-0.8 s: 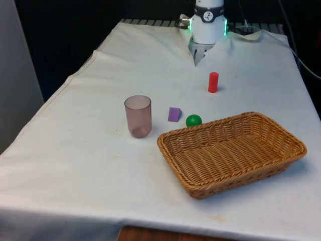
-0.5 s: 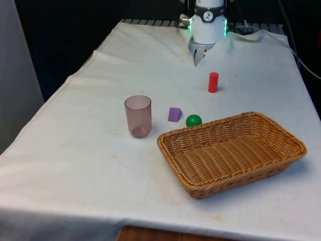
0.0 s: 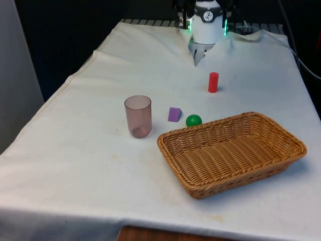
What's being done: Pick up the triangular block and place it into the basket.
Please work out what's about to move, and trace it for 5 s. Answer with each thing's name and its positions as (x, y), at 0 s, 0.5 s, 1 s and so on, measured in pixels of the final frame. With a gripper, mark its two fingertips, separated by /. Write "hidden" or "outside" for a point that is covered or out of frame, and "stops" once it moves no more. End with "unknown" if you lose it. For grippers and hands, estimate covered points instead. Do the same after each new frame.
black two-finger gripper: (185, 28)/(223, 28) (182, 43)/(219, 43) (182, 58)/(218, 59) (177, 72)/(213, 74) (173, 85)/(207, 89) (171, 96)/(204, 100) (166, 102)/(198, 106) (163, 106)/(195, 108) (162, 108)/(194, 110) (161, 109)/(192, 111) (164, 112)/(186, 114)

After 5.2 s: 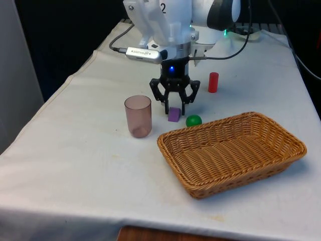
purple triangular block: (175, 114) (175, 110) (180, 100) (191, 100) (203, 109) (216, 125) (225, 142) (237, 154) (238, 155) stops
black two-finger gripper: (167, 114)/(183, 115) (169, 110)/(182, 111) (174, 100)/(187, 100) (184, 101)/(199, 101) (195, 110)/(211, 110) (208, 125)/(224, 125) (213, 141)/(233, 141) (209, 145)/(246, 144) (208, 132)/(248, 131) (206, 119)/(251, 117) (203, 112)/(246, 111)

